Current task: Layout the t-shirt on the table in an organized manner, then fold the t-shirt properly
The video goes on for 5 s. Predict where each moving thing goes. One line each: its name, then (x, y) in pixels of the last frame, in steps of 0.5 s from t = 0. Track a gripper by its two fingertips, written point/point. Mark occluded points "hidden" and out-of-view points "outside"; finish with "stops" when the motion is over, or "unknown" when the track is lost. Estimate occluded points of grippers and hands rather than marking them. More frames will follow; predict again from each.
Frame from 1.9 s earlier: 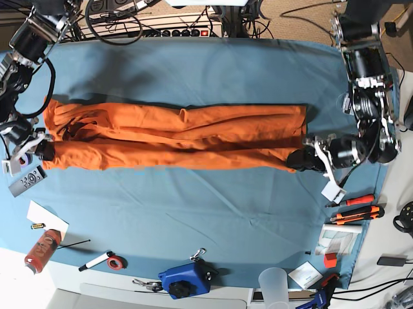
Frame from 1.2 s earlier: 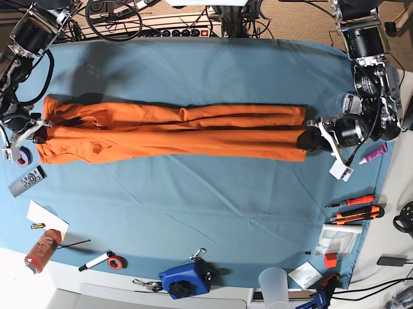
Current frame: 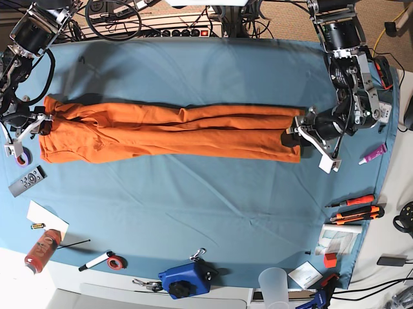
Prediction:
orange t-shirt: (168, 131) (167, 131) (198, 132) (187, 133) (169, 134) (165, 135) stops
robot's left gripper: (296, 142)/(284, 143) (276, 136)/(274, 136) (328, 140)/(326, 140) (266, 142)/(263, 141) (196, 143)/(194, 141) (188, 167)/(174, 155) (214, 183)/(198, 174) (236, 150)/(221, 142) stops
robot's right gripper: (52, 126)/(43, 126) (52, 132)/(44, 132) (54, 137)/(46, 137) (54, 138)/(46, 138) (54, 139)/(46, 138) (54, 140)/(46, 139) (53, 141)/(46, 141) (55, 147)/(48, 146) (64, 138)/(52, 137) (97, 133)/(86, 132) (89, 132)/(78, 129)

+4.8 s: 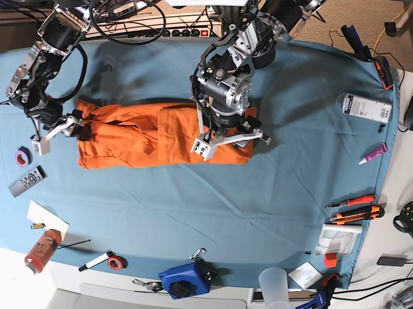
orange t-shirt: (165, 135) (165, 134) (150, 134) (125, 136) (127, 140) (143, 140) (152, 139) stops
robot's left gripper: (237, 149)/(221, 140) (236, 149)/(221, 141) (236, 149)/(221, 141) (229, 144)/(213, 136) (273, 146)/(256, 143) (300, 137)/(284, 136) (300, 139)/(284, 138) (299, 140)/(283, 138) (238, 150)/(223, 143) (171, 155)/(157, 142) (188, 154)/(176, 143)
robot's right gripper: (91, 133)/(80, 130) (103, 134)/(94, 131) (103, 127)/(102, 127) (53, 151)/(51, 151) (79, 153)/(77, 154) (139, 152)/(137, 153) (171, 130)/(166, 136) (198, 133)/(191, 142) (110, 177)/(109, 177) (141, 142)/(141, 142) (145, 148)/(145, 148)

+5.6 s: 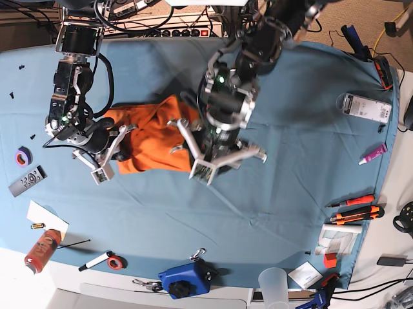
orange t-shirt: (153, 136) (151, 137) (150, 137) (150, 137) (150, 136) (148, 134) (164, 127) (199, 124) (211, 133) (205, 148) (202, 176)
robot's left gripper: (214, 179)/(197, 173) (214, 162)/(197, 157) (203, 146)/(184, 142) (220, 156)/(186, 149) (208, 142)/(176, 138) (187, 130)/(175, 129) (195, 124)/(190, 123) (236, 129)/(232, 125) (239, 160)/(236, 155) (211, 184)/(210, 179) (210, 224)/(208, 216)
robot's right gripper: (129, 150)/(129, 150) (100, 156)/(99, 156) (66, 150)/(66, 150) (66, 151)/(66, 151) (66, 149)/(66, 149) (66, 148)/(66, 149) (66, 152)/(66, 152) (66, 152)/(66, 152) (68, 149)/(68, 149) (69, 146)/(69, 146) (69, 146)/(69, 146)

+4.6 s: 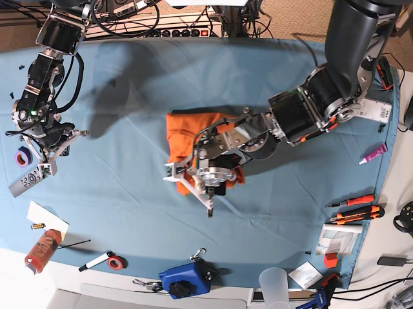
orange t-shirt: (204, 151) (201, 183) (202, 186) (203, 188) stops
robot's left gripper: (204, 189)/(204, 183) (210, 223)/(207, 214) (218, 241)/(210, 229) (276, 240)/(275, 240) (316, 213)/(315, 213) (335, 150)/(334, 150) (353, 101)/(353, 101) (350, 52)/(349, 51) (347, 11)/(346, 11) outside outside
robot's right gripper: (69, 146)/(69, 146) (69, 146)/(69, 146) (69, 145)/(69, 145) (76, 149)/(75, 149) (82, 151)/(82, 151) (104, 151)/(103, 152) (113, 125)/(113, 126) (121, 60)/(121, 60) (114, 1)/(114, 1) outside outside

